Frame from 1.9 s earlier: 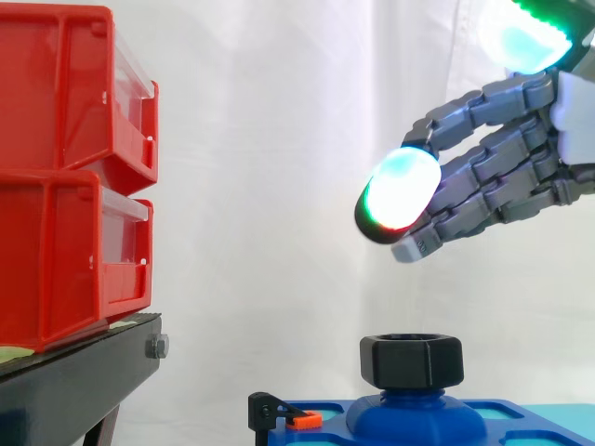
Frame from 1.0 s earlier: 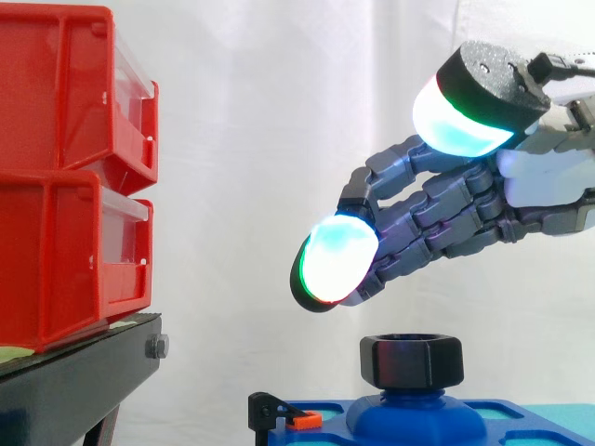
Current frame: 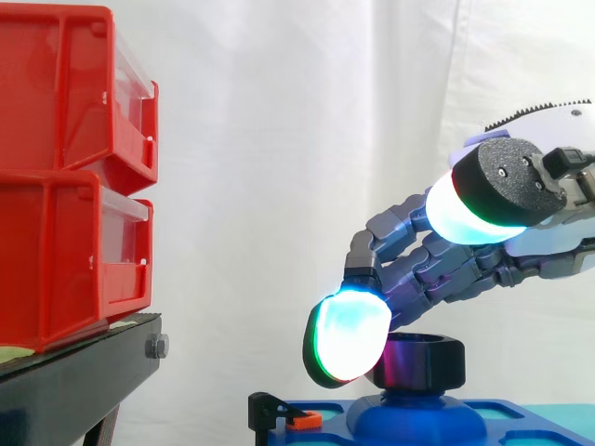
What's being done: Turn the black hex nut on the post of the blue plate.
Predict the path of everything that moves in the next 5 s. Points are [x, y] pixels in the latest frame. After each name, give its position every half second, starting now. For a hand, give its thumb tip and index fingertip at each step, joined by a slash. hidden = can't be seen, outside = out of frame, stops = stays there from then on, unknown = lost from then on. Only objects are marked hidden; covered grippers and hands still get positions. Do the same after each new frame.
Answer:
five-fingered robot hand: [459, 204]/[341, 374] [462, 210]/[344, 369] [462, 214]/[344, 357] [466, 220]/[346, 348] [472, 218]/[355, 338] [469, 196]/[357, 315] [435, 160]/[316, 298] [416, 176]/[288, 329] [439, 219]/[316, 381] [451, 240]/[333, 397] [459, 242]/[337, 387]

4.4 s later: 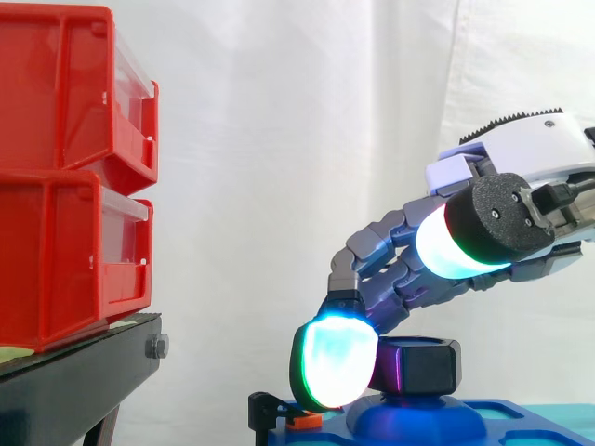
five-fingered robot hand: [449, 240]/[332, 399] [457, 241]/[337, 389] [465, 243]/[341, 380] [469, 240]/[352, 370] [473, 236]/[364, 359] [463, 215]/[354, 340] [431, 168]/[310, 308] [430, 169]/[301, 337] [453, 200]/[330, 376] [463, 221]/[345, 386] [468, 241]/[343, 386]

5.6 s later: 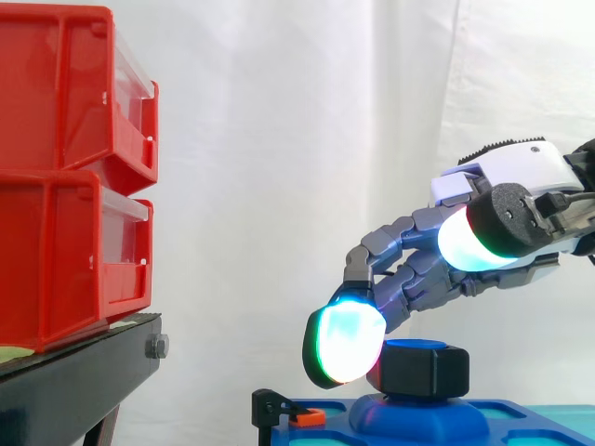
five-fingered robot hand: [467, 240]/[342, 376] [467, 235]/[344, 361] [475, 238]/[356, 356] [479, 229]/[368, 344] [460, 187]/[342, 307] [456, 193]/[334, 318] [457, 213]/[332, 343] [459, 230]/[333, 362] [466, 233]/[342, 357] [473, 237]/[351, 353] [480, 236]/[361, 346]

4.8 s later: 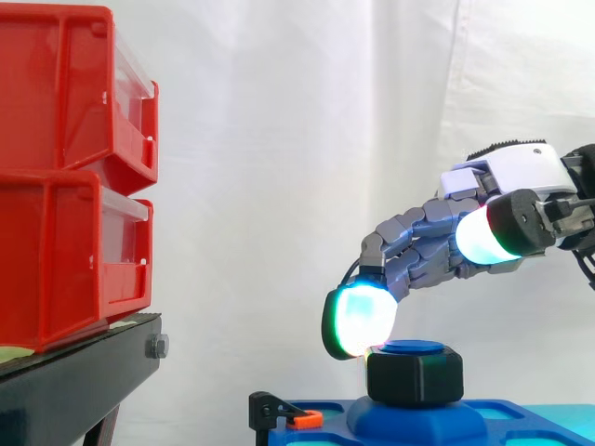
five-fingered robot hand: [478, 239]/[357, 350] [483, 232]/[366, 340] [470, 202]/[351, 311] [441, 200]/[317, 321] [440, 216]/[312, 350] [451, 244]/[323, 380] [457, 259]/[331, 392] [458, 258]/[333, 388] [459, 255]/[334, 379] [465, 254]/[339, 370] [472, 256]/[350, 366]

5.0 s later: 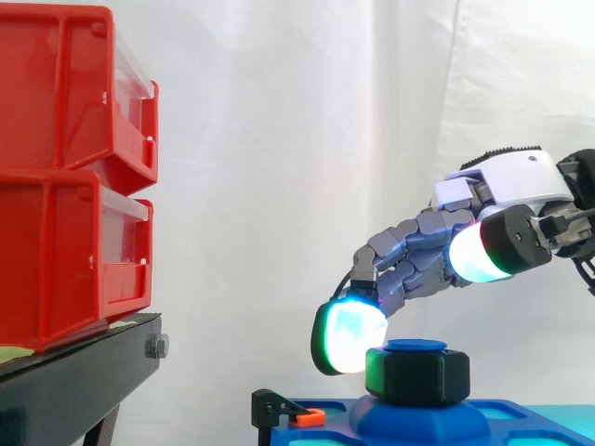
five-fingered robot hand: [472, 256]/[350, 366] [471, 254]/[355, 361] [456, 215]/[333, 328] [451, 218]/[322, 343] [445, 221]/[311, 357] [445, 230]/[311, 372] [453, 248]/[324, 386] [459, 267]/[333, 397] [459, 279]/[333, 399] [458, 280]/[332, 395] [462, 277]/[334, 389]

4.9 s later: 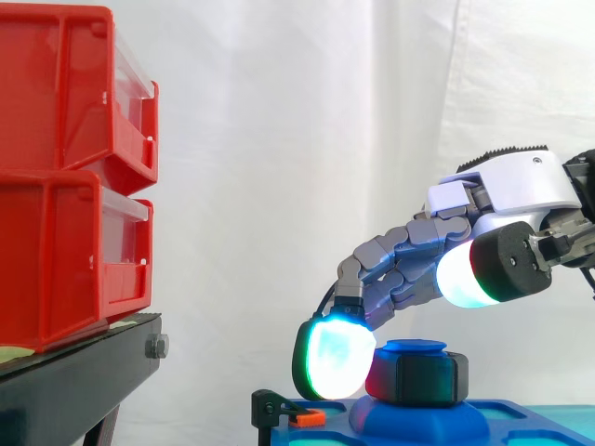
five-fingered robot hand: [462, 278]/[334, 390] [460, 276]/[334, 383] [462, 273]/[338, 377] [453, 248]/[331, 352] [442, 222]/[319, 333] [441, 233]/[310, 335] [457, 299]/[317, 356] [474, 365]/[324, 376] [481, 405]/[329, 389] [476, 407]/[331, 390] [471, 409]/[334, 392]

